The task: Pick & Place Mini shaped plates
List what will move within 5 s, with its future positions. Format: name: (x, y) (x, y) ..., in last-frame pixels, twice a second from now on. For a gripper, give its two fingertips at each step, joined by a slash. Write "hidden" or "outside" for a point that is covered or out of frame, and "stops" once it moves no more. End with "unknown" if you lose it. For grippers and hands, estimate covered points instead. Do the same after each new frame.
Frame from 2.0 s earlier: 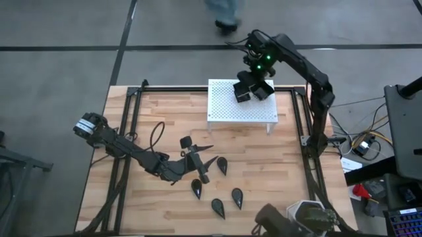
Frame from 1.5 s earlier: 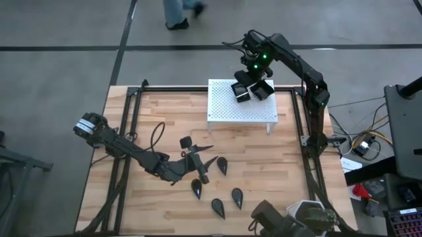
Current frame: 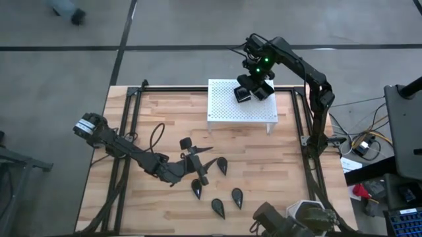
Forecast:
robot's left gripper: (213, 148)/(217, 158) (213, 148)/(217, 158) (213, 148)/(217, 158) (213, 148)/(217, 158) (212, 148)/(217, 158) (208, 152)/(211, 163) (205, 156)/(208, 166) (199, 159)/(204, 168) (197, 173)/(200, 181) (182, 186)/(188, 188) (185, 184)/(191, 185)
robot's right gripper: (247, 91)/(247, 91) (247, 90)/(248, 90) (245, 90)/(247, 89) (242, 87)/(243, 86) (216, 94)/(216, 94) (200, 119)/(200, 119) (214, 138)/(214, 138) (224, 156)/(224, 156) (228, 168)/(228, 168) (231, 169)/(231, 169) (232, 171)/(232, 171)

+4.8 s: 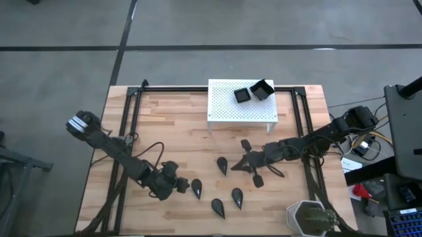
black teardrop plate: (196, 188) (196, 188) (196, 188) (196, 188) (197, 188) (198, 189) (199, 183) (201, 176) (202, 169) (200, 147) (201, 116)
robot's left gripper: (183, 185)/(189, 187) (186, 183)/(192, 184) (189, 186)/(194, 187) (190, 187)/(195, 188) (191, 186)/(195, 187) (193, 185)/(195, 186) (195, 185)/(195, 185) (198, 181)/(198, 181) (200, 165)/(200, 165) (198, 146)/(198, 146) (197, 111)/(197, 111)
robot's right gripper: (231, 170)/(231, 170) (232, 171)/(232, 171) (232, 171)/(232, 171) (232, 172)/(232, 172) (232, 172)/(232, 172) (232, 172)/(232, 172) (232, 172)/(232, 172) (232, 172)/(232, 172) (234, 171)/(234, 171) (239, 169)/(239, 169) (245, 161)/(245, 161)

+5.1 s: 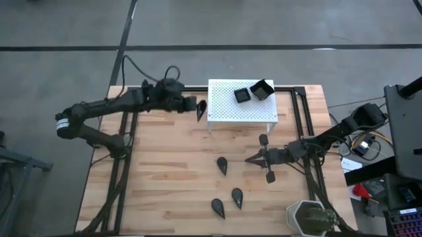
black teardrop plate: (201, 109) (211, 99) (217, 99) (220, 99) stops
robot's left gripper: (198, 106)/(198, 106) (206, 94)/(206, 94) (212, 95)/(212, 95) (215, 96)/(215, 96) (215, 95)/(217, 95) (210, 95)/(213, 96) (210, 105)/(213, 107) (224, 135)/(226, 138) (217, 150)/(218, 153) (214, 156)/(215, 158) (214, 155)/(215, 157)

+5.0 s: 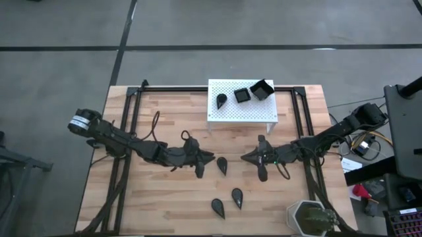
robot's left gripper: (214, 155)/(215, 157) (213, 152)/(215, 155) (213, 152)/(215, 155) (212, 152)/(214, 154) (205, 159)/(207, 161) (213, 169)/(215, 171) (212, 163)/(214, 164) (212, 167)/(215, 167) (215, 165)/(217, 165) (217, 162)/(219, 162) (217, 161)/(219, 161)

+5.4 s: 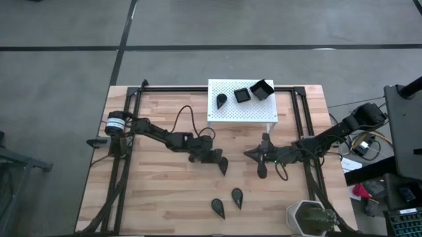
black teardrop plate: (223, 165) (223, 165) (223, 166) (224, 162) (224, 136) (224, 119) (223, 110) (222, 100) (221, 97) stops
robot's left gripper: (217, 162)/(219, 162) (219, 163)/(221, 163) (219, 164)/(220, 164) (222, 164)/(222, 164) (224, 139)/(224, 139) (214, 105)/(214, 105) (217, 92)/(217, 92) (220, 95)/(220, 95) (214, 95)/(214, 95) stops

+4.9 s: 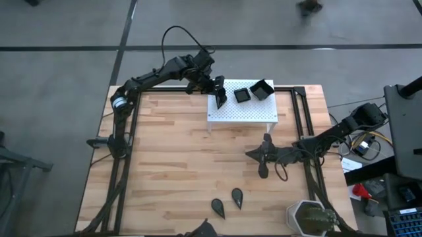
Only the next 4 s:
robot's left gripper: (215, 94)/(215, 94) (215, 94)/(216, 94) (214, 94)/(217, 94) (216, 100)/(218, 101) (221, 110)/(223, 112) (226, 139)/(228, 142) (225, 158)/(225, 161) (221, 167)/(220, 171) (220, 168)/(219, 172)
robot's right gripper: (245, 154)/(245, 154) (245, 154)/(245, 154) (246, 154)/(246, 154) (246, 154)/(246, 154) (246, 154)/(246, 154) (245, 163)/(245, 163) (246, 172)/(246, 171) (245, 192)/(246, 191) (244, 198)/(246, 196)

